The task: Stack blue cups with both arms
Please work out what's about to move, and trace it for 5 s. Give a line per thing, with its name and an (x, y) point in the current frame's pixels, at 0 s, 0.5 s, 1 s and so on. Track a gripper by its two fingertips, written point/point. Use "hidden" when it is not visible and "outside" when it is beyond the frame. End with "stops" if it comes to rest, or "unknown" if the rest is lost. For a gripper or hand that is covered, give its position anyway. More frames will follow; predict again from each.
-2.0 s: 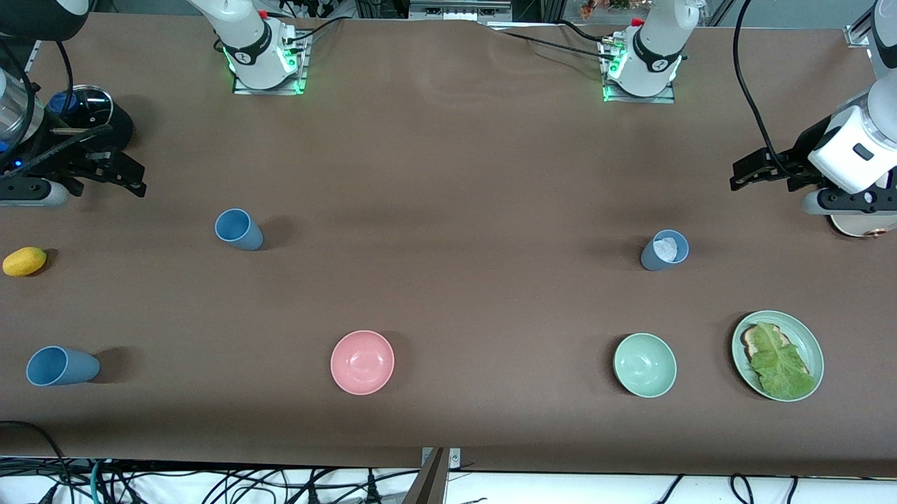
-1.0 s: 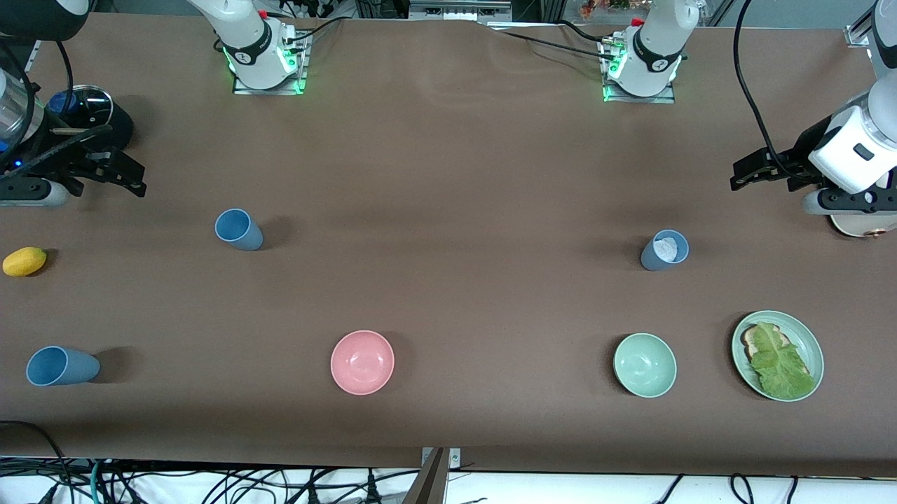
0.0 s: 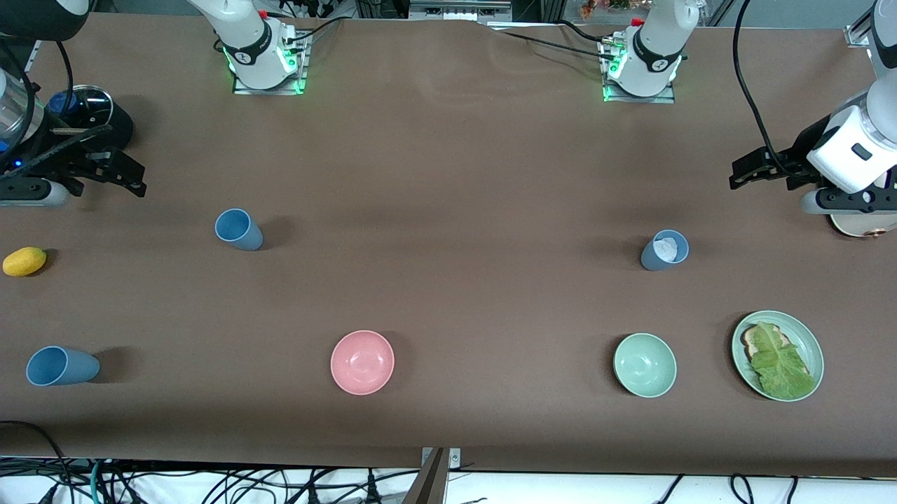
blue cup with pale interior: (664, 251) (664, 251) (664, 251) (664, 251) (664, 251) (664, 251) (664, 251) (664, 251) (664, 251) (663, 248) (629, 248)
robot's left gripper: (733, 183)/(785, 185) (733, 183)/(785, 184) (733, 183)/(785, 184) (732, 180)/(784, 181) (733, 179)/(785, 180) (732, 184)/(783, 186) (698, 234)/(742, 237) (673, 244)/(712, 248) (661, 243)/(692, 246) (674, 250)/(678, 250) (642, 252)/(644, 253)
robot's right gripper: (83, 191)/(141, 192) (83, 191)/(141, 192) (84, 191)/(141, 192) (84, 191)/(141, 192) (84, 191)/(141, 192) (84, 190)/(141, 191) (96, 201)/(149, 204) (123, 210)/(169, 214) (160, 223)/(201, 226) (181, 227)/(221, 228) (193, 228)/(231, 226)

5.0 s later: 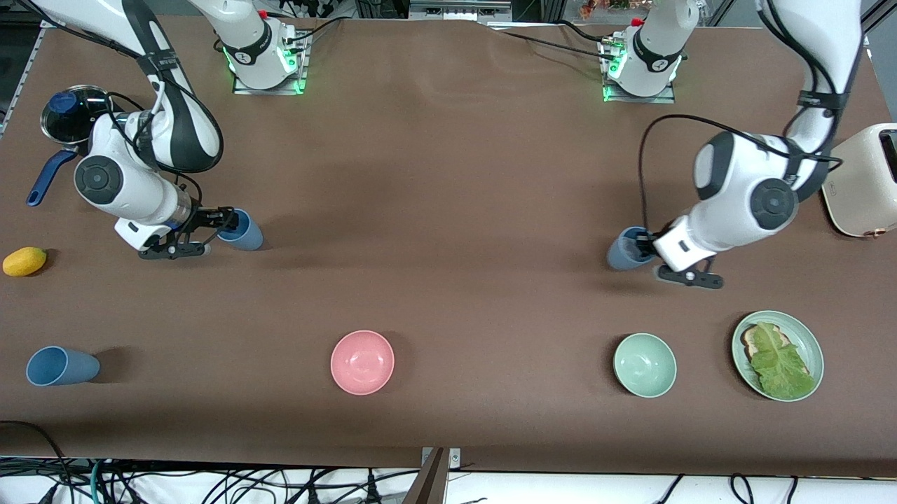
blue cup: (238, 230) (238, 230) (236, 227) (260, 228) (349, 220) (443, 212) (482, 209) (488, 217) (489, 225) stops
blue cup with pale interior: (629, 248) (528, 244) (496, 238) (488, 234) stops
robot's left gripper: (642, 252)/(644, 253) (541, 244)/(543, 245) (508, 238)/(510, 239) (490, 235)/(506, 234) (527, 218)/(570, 215) (635, 204)/(683, 208) (696, 182)/(746, 196) (707, 175)/(759, 187) (715, 179)/(768, 189) stops
robot's right gripper: (193, 228)/(231, 226) (207, 227)/(226, 226) (215, 225)/(217, 225) (235, 225)/(237, 225) (333, 214)/(335, 214) (434, 200)/(436, 202) (468, 196)/(471, 197) (474, 202)/(476, 204) (476, 207)/(479, 209) (456, 208)/(483, 228) (374, 206)/(413, 226)

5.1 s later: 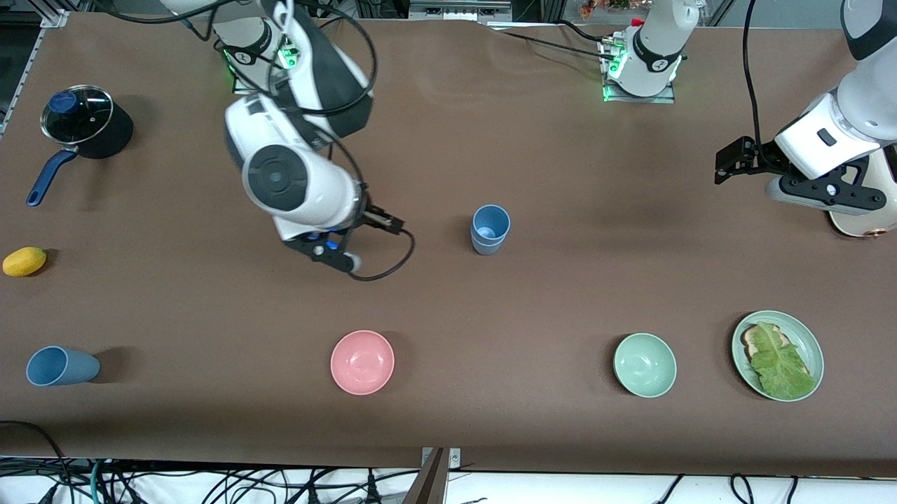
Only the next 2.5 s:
robot's right gripper: (351, 206)/(392, 224) (262, 218)/(307, 229) (176, 215)/(225, 221) (125, 194)/(179, 198) (83, 166)/(138, 169) (94, 171)/(147, 173)

